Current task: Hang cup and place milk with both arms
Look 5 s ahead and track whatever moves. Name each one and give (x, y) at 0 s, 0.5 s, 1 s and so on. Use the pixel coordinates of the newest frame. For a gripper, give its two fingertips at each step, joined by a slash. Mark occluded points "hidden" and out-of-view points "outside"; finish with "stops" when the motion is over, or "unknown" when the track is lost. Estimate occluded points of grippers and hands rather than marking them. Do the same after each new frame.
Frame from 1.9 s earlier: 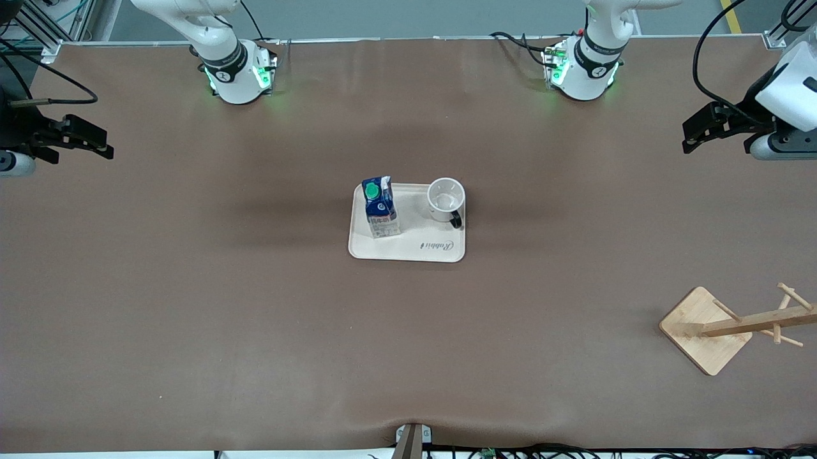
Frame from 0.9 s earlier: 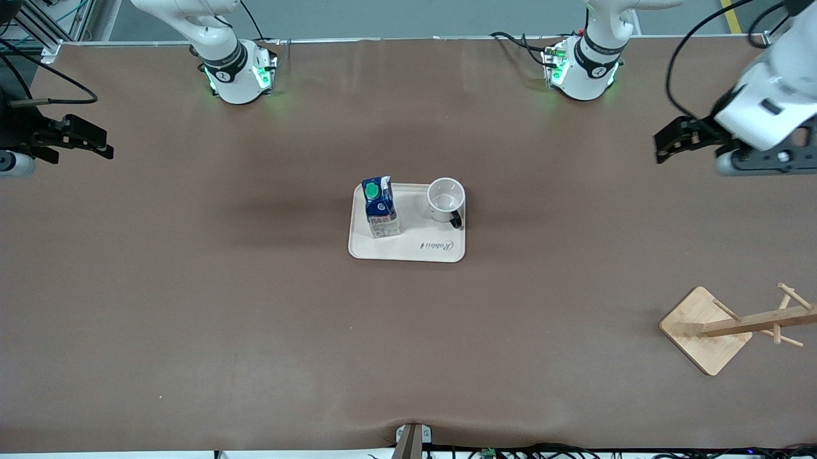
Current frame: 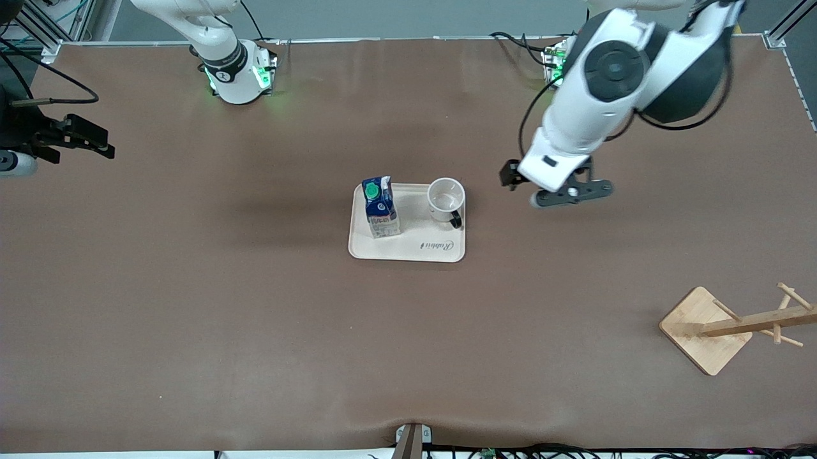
white smiley mug: (447, 200) (447, 200) (447, 200) (447, 200) (447, 200) (441, 202) (438, 211) (487, 212) (549, 211) (614, 216) (682, 228)
robot's left gripper: (511, 186)/(554, 179) (468, 187)/(504, 177) (447, 192)/(477, 179) (445, 190)/(468, 176) (445, 194)/(464, 182) (451, 191)/(455, 189) (449, 200)/(451, 198) (499, 198)/(501, 197) (567, 197)/(570, 196) (646, 212)/(650, 211) (717, 224)/(720, 224)
robot's right gripper: (61, 158)/(112, 154) (62, 158)/(112, 153) (62, 158)/(112, 153) (92, 167)/(137, 161) (102, 167)/(145, 161) (161, 161)/(203, 146) (216, 150)/(259, 141) (281, 161)/(322, 155) (307, 179)/(346, 176) (348, 184)/(384, 180) (353, 189)/(389, 186)

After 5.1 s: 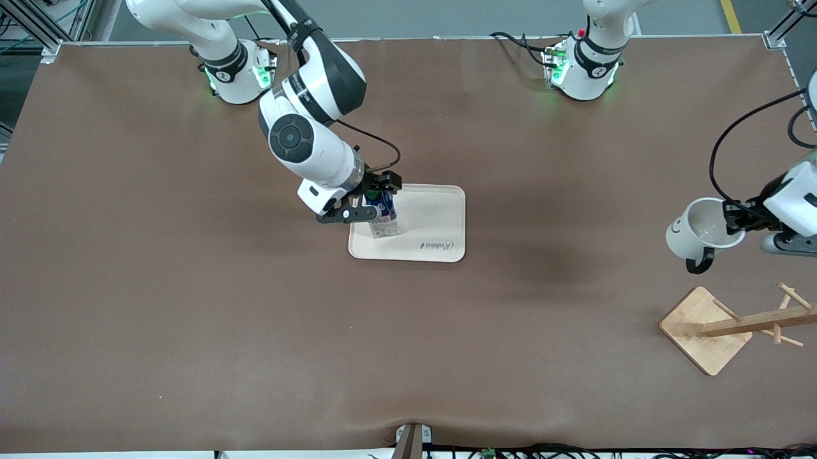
blue and white milk carton: (380, 207) (381, 207) (394, 209) (366, 204) (292, 196) (245, 201) (208, 210) (168, 203) (178, 206) stops
white smiley mug: (702, 231) (728, 245) (752, 244) (770, 252) (779, 257) (783, 260) (785, 267) (765, 311) (765, 300) (763, 305) (766, 297)
robot's left gripper: (729, 229)/(733, 230) (758, 246)/(762, 247) (783, 247)/(788, 248) (808, 254)/(813, 255) (813, 260)/outside (816, 260)/outside outside (799, 267)/outside (761, 262)/(811, 265) (731, 239)/(779, 234) (732, 224)/(782, 218)
robot's right gripper: (357, 193)/(393, 190) (363, 196)/(397, 192) (373, 194)/(392, 193) (356, 181)/(374, 181) (269, 176)/(289, 180) (209, 190)/(230, 192) (184, 197)/(203, 197) (139, 188)/(158, 189) (153, 192)/(172, 193) (151, 189)/(176, 190) (145, 188)/(182, 188)

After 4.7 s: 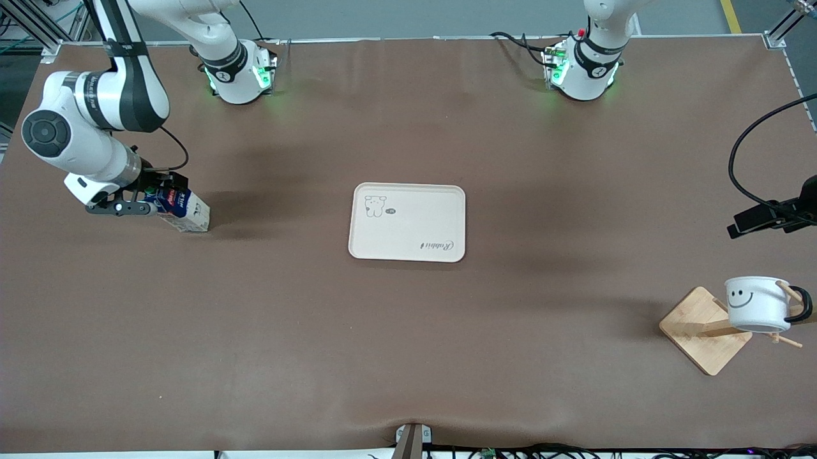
robot's left gripper: (732, 233)/(781, 228) (730, 220)/(780, 215) (736, 196)/(791, 190) (735, 156)/(791, 152) (729, 143)/(784, 140) (724, 142)/(779, 140) (719, 142)/(773, 140) (702, 142)/(757, 143) (699, 142)/(755, 143) stops
robot's right gripper: (145, 188)/(181, 189) (143, 187)/(180, 187) (112, 183)/(154, 180) (84, 185)/(134, 176) (67, 173)/(117, 166) (66, 166)/(117, 159) (70, 155)/(119, 147) stops

